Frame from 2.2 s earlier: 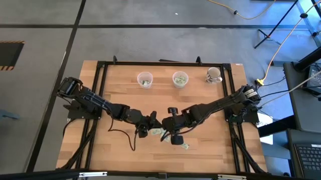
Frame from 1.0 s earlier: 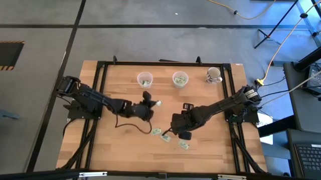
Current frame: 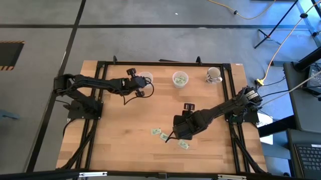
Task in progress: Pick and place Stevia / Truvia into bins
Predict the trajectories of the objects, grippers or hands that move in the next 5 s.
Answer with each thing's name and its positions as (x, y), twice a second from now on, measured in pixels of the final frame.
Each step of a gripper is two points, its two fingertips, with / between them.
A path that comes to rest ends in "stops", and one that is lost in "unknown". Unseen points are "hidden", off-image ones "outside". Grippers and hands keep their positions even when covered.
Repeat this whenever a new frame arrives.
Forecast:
robot's left gripper: (142, 79)/(142, 79) (143, 80)/(144, 82) (153, 99)/(153, 101) (154, 108)/(153, 110) (154, 108)/(153, 110) (154, 107)/(154, 109) (154, 106)/(154, 108) (154, 106)/(153, 108) (153, 109)/(153, 111) (152, 112)/(152, 113) (152, 112)/(152, 113)
robot's right gripper: (182, 122)/(183, 116) (183, 124)/(184, 118) (178, 139)/(179, 133) (180, 143)/(180, 137) (182, 143)/(182, 139) (182, 142)/(182, 140) (182, 141)/(182, 141) (183, 115)/(183, 115) (178, 80)/(178, 80) (179, 76)/(179, 75) (178, 76)/(178, 76)

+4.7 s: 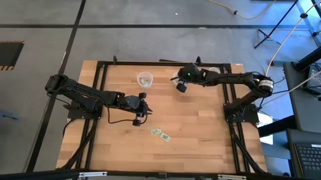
green sweetener packet: (166, 137) (166, 137) (166, 137) (166, 137) (166, 137) (166, 137) (167, 136) (172, 105) hidden hidden hidden
robot's left gripper: (152, 112)/(152, 113) (152, 112)/(152, 113) (152, 112)/(152, 113) (152, 111)/(152, 113) (152, 111)/(152, 113) (152, 111)/(152, 113) (152, 111)/(152, 113) (152, 112)/(152, 113) (152, 114)/(151, 116) (151, 115)/(151, 117) (153, 119)/(152, 122)
robot's right gripper: (178, 76)/(179, 76) (178, 76)/(179, 75) (176, 78)/(177, 75) (170, 118)/(170, 114) (167, 138)/(166, 135) (168, 140)/(167, 137) (168, 138)/(168, 138) (173, 111)/(173, 111) (180, 79)/(180, 79) (182, 79)/(182, 79) (179, 82)/(181, 78)

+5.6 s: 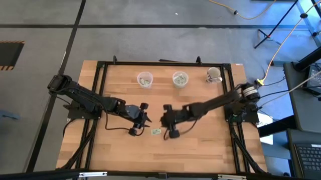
green sweetener packet: (156, 132) (156, 132) (155, 132) (156, 131) (157, 131) (159, 130) (159, 130) (159, 130) (159, 129) (160, 126) (164, 114)
robot's left gripper: (151, 122)/(150, 126) (150, 122)/(149, 126) (151, 122)/(149, 126) (145, 113)/(144, 116) (134, 104)/(134, 106) (126, 99)/(126, 101) (121, 101)/(120, 103) stops
robot's right gripper: (161, 126)/(160, 121) (159, 132)/(158, 128) (160, 132)/(159, 129) (160, 130)/(160, 130) (161, 130)/(161, 130) (162, 122)/(162, 122) (161, 125)/(160, 122) (160, 131)/(160, 127) (163, 130)/(162, 128) (164, 129)/(164, 129) (162, 120)/(162, 120)

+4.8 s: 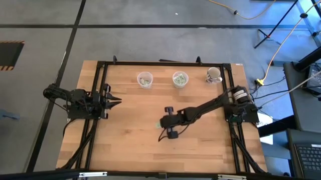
green sweetener packet: (160, 125) (169, 99) (177, 79) stops
robot's right gripper: (163, 125)/(163, 125) (168, 94)/(168, 94) (182, 80)/(182, 80) (182, 82)/(182, 81) (190, 79)/(192, 76) (201, 83)/(203, 80) (210, 84)/(211, 81) (208, 86)/(209, 83) (207, 88)/(208, 85) (207, 87)/(208, 85) (204, 90)/(205, 88)

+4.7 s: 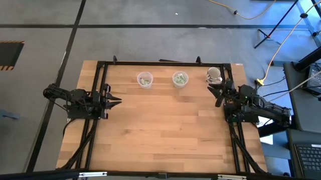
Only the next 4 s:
robot's right gripper: (207, 87)/(208, 85) (204, 90)/(205, 87) (203, 90)/(205, 88) (203, 91)/(205, 88) (203, 90)/(205, 88) (203, 90)/(205, 88) (202, 94)/(203, 91) stops

